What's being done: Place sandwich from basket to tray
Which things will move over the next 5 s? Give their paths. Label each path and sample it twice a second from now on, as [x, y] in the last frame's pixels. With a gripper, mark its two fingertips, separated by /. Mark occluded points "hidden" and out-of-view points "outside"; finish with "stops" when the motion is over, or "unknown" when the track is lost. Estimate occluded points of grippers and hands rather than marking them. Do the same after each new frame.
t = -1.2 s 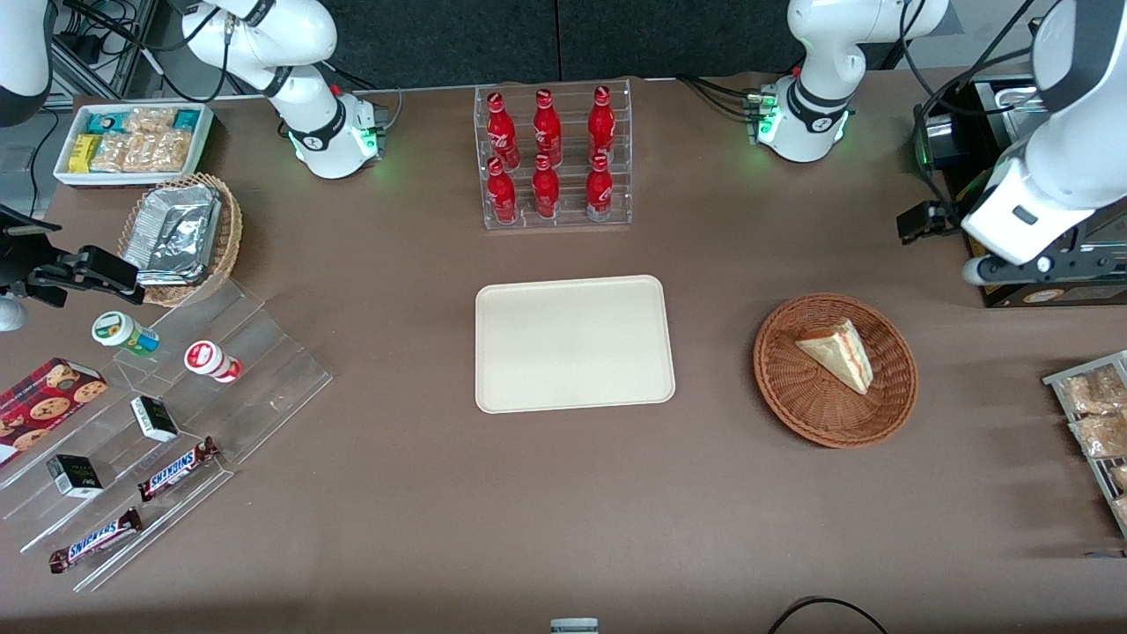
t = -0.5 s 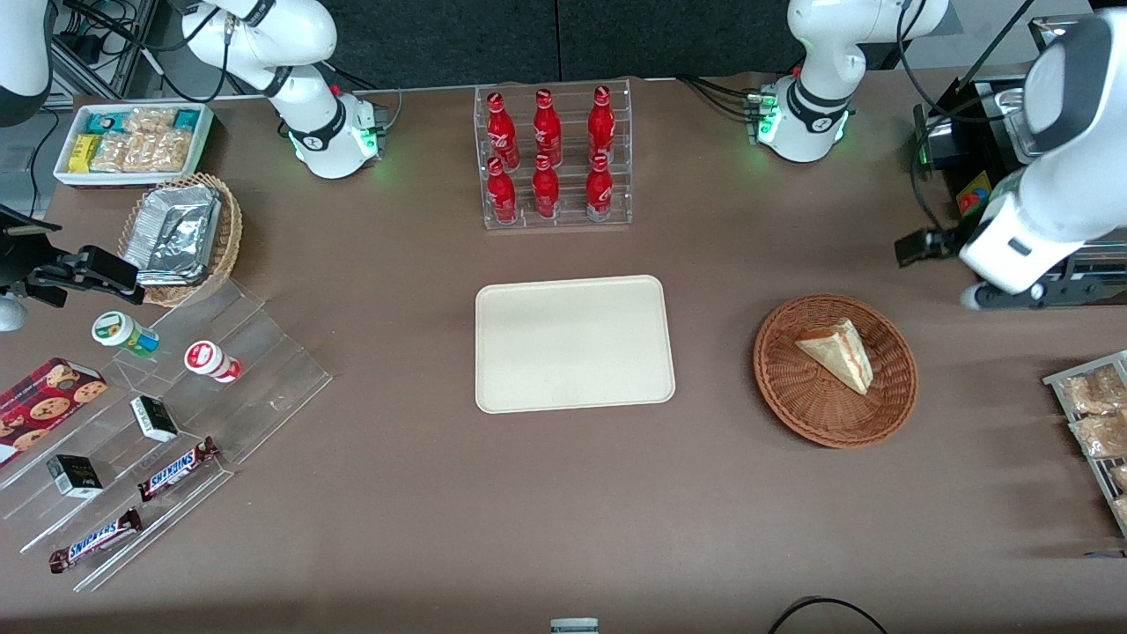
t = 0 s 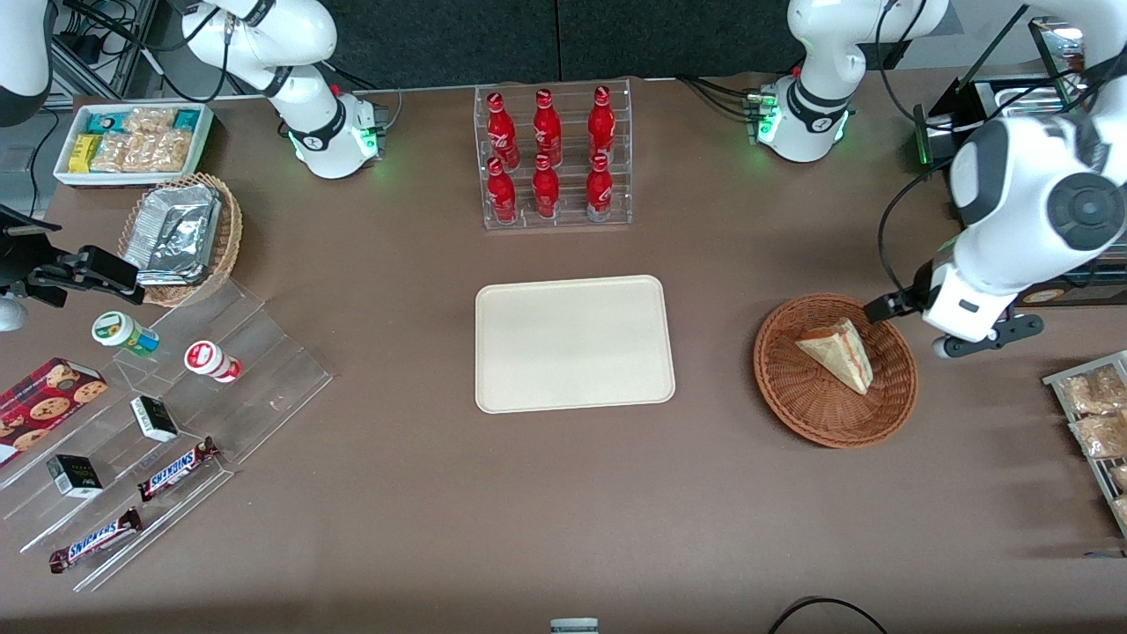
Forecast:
triangular sandwich: [840, 354] [840, 354] [840, 354] [840, 354] [846, 359] [768, 352] [673, 348] [611, 347] [593, 347] stops
gripper: [872, 320]/[925, 302] [844, 354]/[880, 324] [829, 357]/[862, 326] [825, 350]/[845, 331] [839, 344]/[847, 336] [775, 331]/[783, 327] [658, 315]/[667, 314] [602, 320]/[610, 319] [590, 323]/[598, 322] [588, 327]/[595, 326] [576, 328]/[605, 327]

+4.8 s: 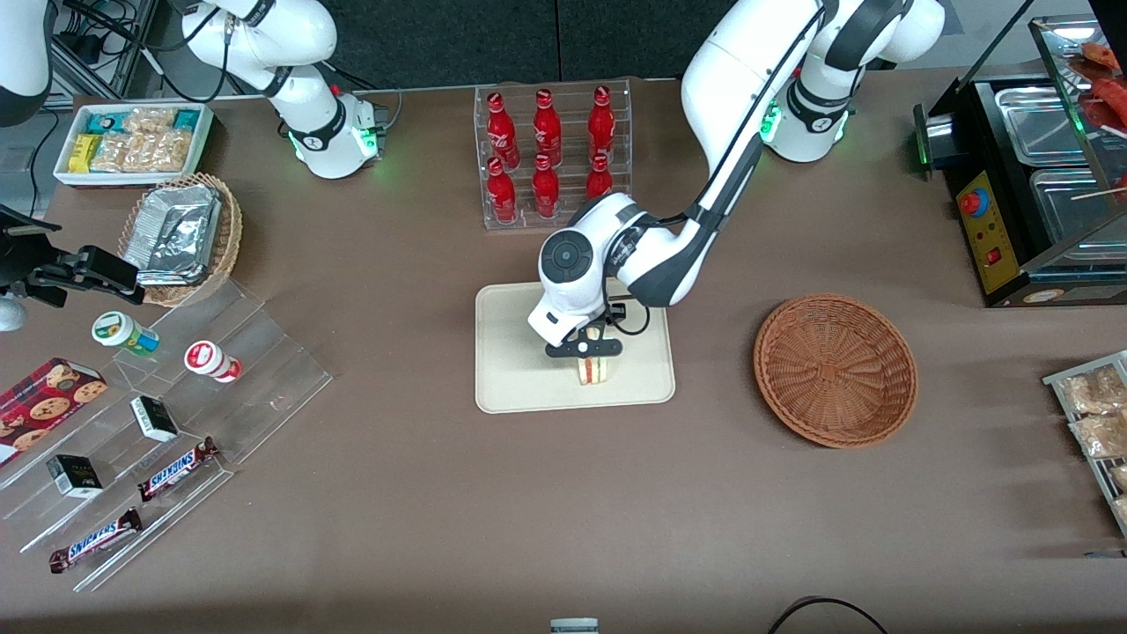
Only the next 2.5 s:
gripper: [585, 327]/[598, 327] [567, 328]/[611, 326] [569, 330]/[616, 329] [618, 347]/[669, 345] [706, 375]/[761, 371] [802, 348]/[862, 348]

